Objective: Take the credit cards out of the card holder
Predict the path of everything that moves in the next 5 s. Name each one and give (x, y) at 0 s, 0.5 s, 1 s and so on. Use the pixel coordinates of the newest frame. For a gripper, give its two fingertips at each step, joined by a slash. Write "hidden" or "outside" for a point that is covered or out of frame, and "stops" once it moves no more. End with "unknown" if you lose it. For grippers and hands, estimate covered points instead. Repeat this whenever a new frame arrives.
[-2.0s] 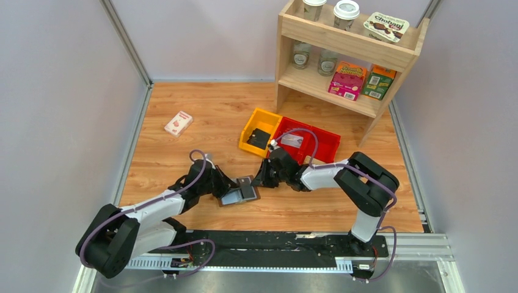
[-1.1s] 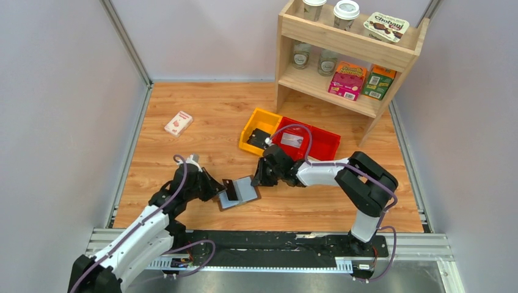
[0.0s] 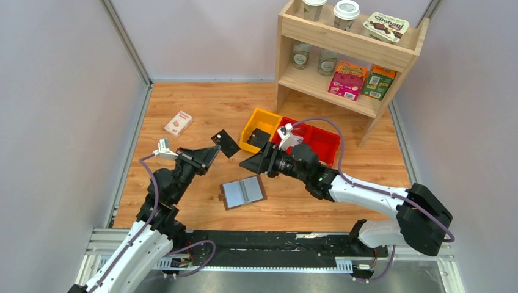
black credit card: (226, 143) (226, 138) (227, 138) (257, 131) (261, 132) (257, 135) stops
robot's left gripper: (219, 145)/(219, 145) (220, 141)/(220, 141) (220, 143)/(220, 143) (201, 160)/(215, 153) (201, 177)/(221, 173) (204, 176)/(224, 174) (210, 178)/(229, 176) (215, 181)/(232, 179) (216, 192)/(230, 190) (222, 200)/(230, 198) (228, 199)/(232, 198)
robot's right gripper: (240, 165)/(250, 166) (227, 151)/(232, 152) (230, 150)/(230, 150) (260, 139)/(260, 139) (266, 135)/(266, 135) (257, 139)/(257, 139) (255, 137)/(261, 136) (258, 131)/(272, 129) (248, 184)/(262, 180) (247, 193)/(261, 189) (246, 192)/(257, 189)

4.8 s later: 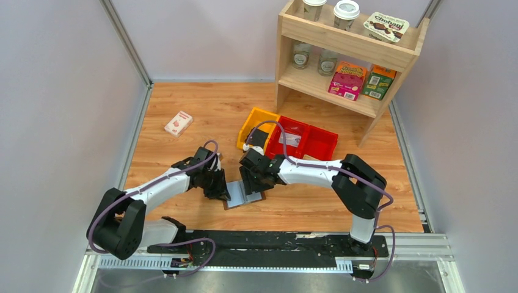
robot's left gripper: (227, 200)/(231, 199) (231, 197)/(234, 196) (232, 197)/(235, 196) (227, 199)/(230, 198) (227, 199)/(230, 198) (227, 199)/(230, 199) (228, 199)/(230, 199) (228, 199)/(230, 199) (227, 199)/(229, 199) (209, 195)/(220, 191) (218, 189)/(226, 185)
robot's right gripper: (247, 193)/(259, 189) (240, 189)/(249, 186) (245, 186)/(260, 182) (247, 188)/(264, 182) (243, 190)/(260, 185) (245, 188)/(262, 182) (244, 189)/(259, 184) (235, 189)/(249, 185) (224, 191)/(238, 186) (222, 194)/(234, 192) (230, 183)/(242, 180)

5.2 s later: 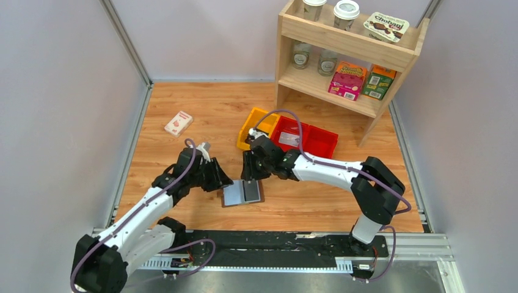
brown card holder with clear sleeves: (242, 193) (241, 193) (238, 193) (236, 193) (236, 193) (236, 190) (236, 189) (234, 189) (233, 191) (232, 193) (223, 195)
black credit card: (251, 191) (250, 191) (247, 191) (246, 191) (245, 191) (244, 189) (244, 189) (240, 187) (237, 190) (230, 192) (223, 193)
robot's left gripper: (228, 184)/(233, 182) (238, 189)/(242, 186) (239, 191)/(243, 189) (235, 189)/(240, 186) (238, 190)/(241, 188) (240, 184)/(242, 183) (243, 185)/(245, 184) (239, 183)/(240, 183) (234, 186)/(235, 186) (226, 189)/(226, 189) (221, 192)/(221, 192)
robot's right gripper: (242, 178)/(250, 176) (252, 188)/(257, 187) (250, 188)/(254, 188) (249, 188)/(253, 188) (248, 188)/(253, 188) (247, 187)/(251, 187) stops

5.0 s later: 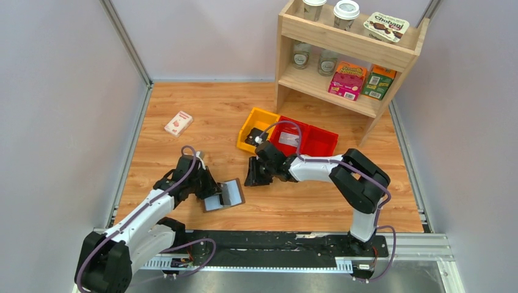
brown card holder with clear sleeves: (223, 195) (226, 195) (228, 194) (232, 193) (239, 190) stops
black credit card: (223, 193) (226, 193) (229, 192) (227, 191) (220, 180) (222, 155) (228, 139) (229, 136) (238, 135) (253, 136) (257, 136)
robot's left gripper: (221, 192)/(222, 191) (225, 189)/(226, 189) (225, 190)/(227, 189) (225, 188)/(225, 188) (216, 179)/(216, 179) (219, 151)/(219, 151) (224, 138)/(224, 138) (224, 136)/(224, 136) (223, 144)/(224, 138) (202, 153)/(218, 150) (198, 169)/(217, 168)
robot's right gripper: (246, 184)/(251, 184) (233, 185)/(235, 185) (235, 189)/(236, 189) (239, 187)/(241, 186) (246, 182)/(251, 181) (239, 162)/(251, 164) (228, 150)/(236, 153) (229, 147)/(230, 147) (236, 146)/(236, 146) (259, 141)/(259, 141) (257, 142)/(257, 142)

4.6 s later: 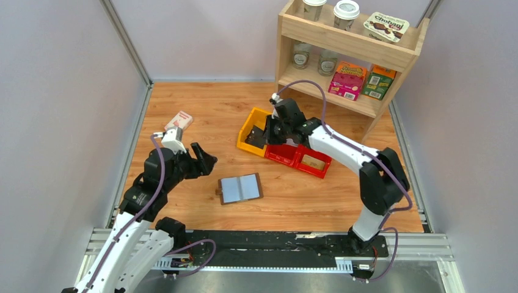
robot's left gripper: (199, 161)/(217, 158) (199, 170)/(218, 170) (205, 174)/(223, 175) (208, 185)/(226, 183) (217, 194)/(225, 192) (223, 197)/(227, 196) (225, 197)/(229, 196) (226, 197)/(229, 196) (226, 197)/(229, 196) (223, 194)/(231, 193) (188, 164)/(208, 160)
robot's right gripper: (260, 142)/(260, 142) (255, 141)/(256, 141) (257, 132)/(272, 132) (257, 151)/(278, 147) (246, 185)/(258, 183) (247, 189)/(257, 188) (240, 191)/(249, 189) (247, 188)/(262, 186) (240, 192)/(248, 190) (238, 179)/(253, 175) (313, 137)/(339, 142)

